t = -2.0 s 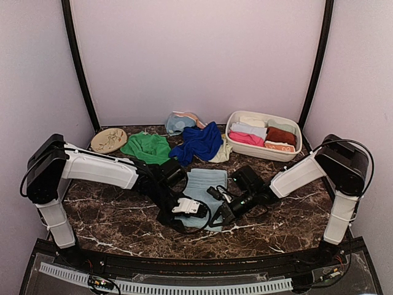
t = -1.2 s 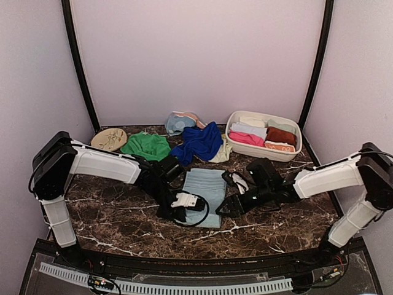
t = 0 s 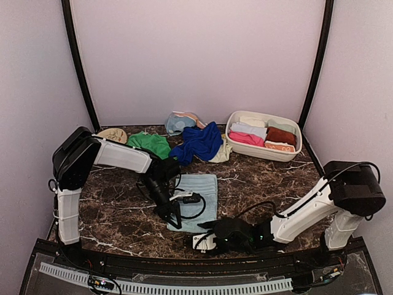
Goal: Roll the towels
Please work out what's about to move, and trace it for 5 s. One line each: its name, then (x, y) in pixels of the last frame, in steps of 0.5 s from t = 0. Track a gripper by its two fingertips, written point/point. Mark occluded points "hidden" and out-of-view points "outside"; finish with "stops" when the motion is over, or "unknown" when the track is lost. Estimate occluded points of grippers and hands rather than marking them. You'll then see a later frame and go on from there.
robot's left gripper: (180, 227)/(180, 227) (177, 220)/(174, 226) (161, 201)/(158, 214) (176, 211)/(171, 227) (177, 217)/(176, 219) (177, 205)/(171, 225) (182, 215)/(179, 224) (182, 215)/(179, 227) (181, 218)/(179, 228) (182, 220)/(182, 222) (180, 220)/(180, 220)
robot's right gripper: (199, 239)/(199, 225) (194, 227)/(195, 225) (193, 225)/(194, 223) (192, 225)/(192, 224) (194, 226)/(195, 226) (196, 225)/(196, 225) (196, 226)/(196, 225) (196, 225)/(196, 225) (196, 226)/(196, 225) (198, 225)/(198, 225) (215, 209)/(229, 198)

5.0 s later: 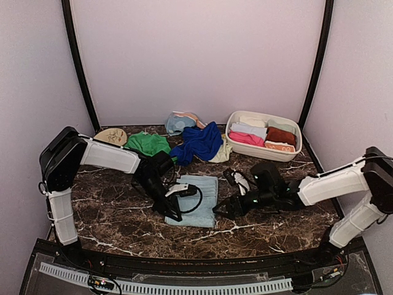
robot's left gripper: (180, 219)/(180, 220) (180, 221)/(180, 222) (179, 223)/(179, 223) (177, 222)/(177, 223) (164, 201)/(162, 210) (166, 214)/(163, 226) (173, 216)/(171, 224) (175, 215)/(173, 224) (176, 213)/(175, 218) stops
robot's right gripper: (213, 211)/(226, 202) (226, 192)/(245, 175) (202, 240)/(202, 222) (192, 226)/(192, 222) (192, 225)/(192, 223) (187, 222)/(188, 221) (186, 222)/(187, 222) (187, 221)/(188, 221) (202, 217)/(207, 212) (200, 236)/(208, 207) (189, 237)/(189, 218)

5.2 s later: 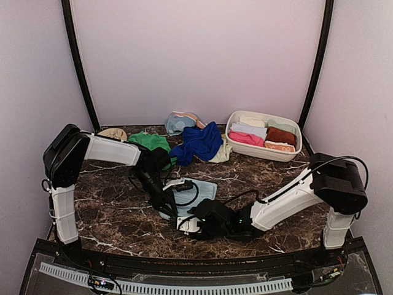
robot's left gripper: (175, 213)/(175, 217) (169, 206)/(168, 212) (162, 198)/(161, 209) (175, 206)/(172, 217) (176, 212)/(175, 214) (176, 216)/(176, 217) (177, 216)/(177, 217) (177, 216)/(177, 216) (176, 214)/(176, 216) (160, 196)/(159, 209) (166, 196)/(163, 211)
robot's right gripper: (188, 227)/(189, 213) (186, 217)/(187, 215) (188, 216)/(189, 214) (190, 219)/(190, 218) (192, 218)/(194, 216) (215, 201)/(230, 187) (212, 215)/(224, 190) (188, 231)/(187, 216) (185, 221)/(185, 212) (185, 213)/(186, 210) (186, 209)/(187, 208)

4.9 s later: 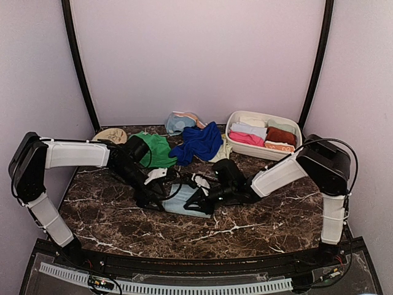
light blue towel: (190, 200) (190, 202) (191, 201) (191, 205) (189, 210) (189, 210) (185, 208) (181, 205) (178, 204) (181, 205) (184, 205)
robot's left gripper: (166, 196)/(163, 211) (180, 201)/(177, 214) (183, 205)/(182, 209) (180, 211)/(179, 214) (179, 215)/(179, 216) (179, 215)/(179, 217) (169, 206)/(169, 212) (159, 192)/(158, 202) (169, 200)/(166, 214) (175, 200)/(174, 206) (178, 202)/(177, 207)
robot's right gripper: (186, 209)/(187, 208) (188, 208)/(189, 207) (195, 210)/(200, 203) (220, 183)/(238, 167) (211, 224)/(218, 200) (191, 228)/(191, 215) (186, 216)/(187, 213) (184, 212)/(185, 209) (181, 209)/(181, 207) (183, 208)/(186, 206) (214, 206)/(229, 191)

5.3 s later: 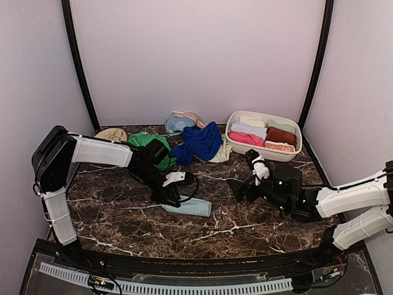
light blue towel: (187, 206) (187, 205) (187, 205) (181, 204) (174, 202) (187, 193) (232, 131) (249, 123) (264, 121) (280, 118) (281, 118)
robot's left gripper: (179, 202)/(178, 207) (180, 203)/(179, 207) (180, 204)/(179, 209) (166, 194)/(165, 200) (150, 181)/(149, 190) (137, 172)/(137, 180) (130, 167)/(131, 175) (128, 168)/(130, 174) (126, 170)/(128, 175) (129, 168)/(130, 172) (129, 165)/(131, 168)
robot's right gripper: (227, 182)/(247, 167) (191, 225)/(194, 203) (187, 215)/(188, 200) (181, 213)/(183, 203) (174, 213)/(175, 204) (181, 208)/(184, 203) (228, 132)/(233, 131) (257, 86)/(263, 83) (260, 100)/(264, 96) (277, 115)/(280, 110) (279, 119)/(282, 114)

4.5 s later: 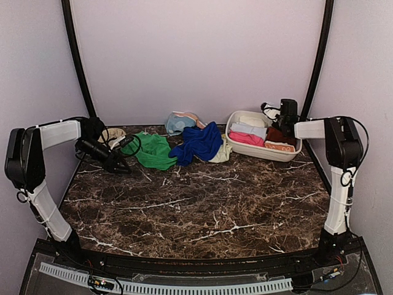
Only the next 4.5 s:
robot's left gripper: (129, 168)/(130, 172) (129, 165)/(131, 168) (130, 167)/(132, 170) (130, 165)/(132, 168) (130, 164)/(132, 167) (130, 164)/(132, 167) (117, 150)/(126, 156) (98, 143)/(113, 150) (94, 149)/(109, 155) (98, 157)/(109, 162)
robot's right gripper: (278, 116)/(281, 112) (279, 118)/(282, 113) (282, 111)/(284, 106) (279, 129)/(280, 123) (282, 121)/(288, 110) (277, 125)/(289, 110) (256, 112)/(276, 106) (270, 95)/(291, 99) (199, 115)/(215, 113) (183, 150)/(194, 146)

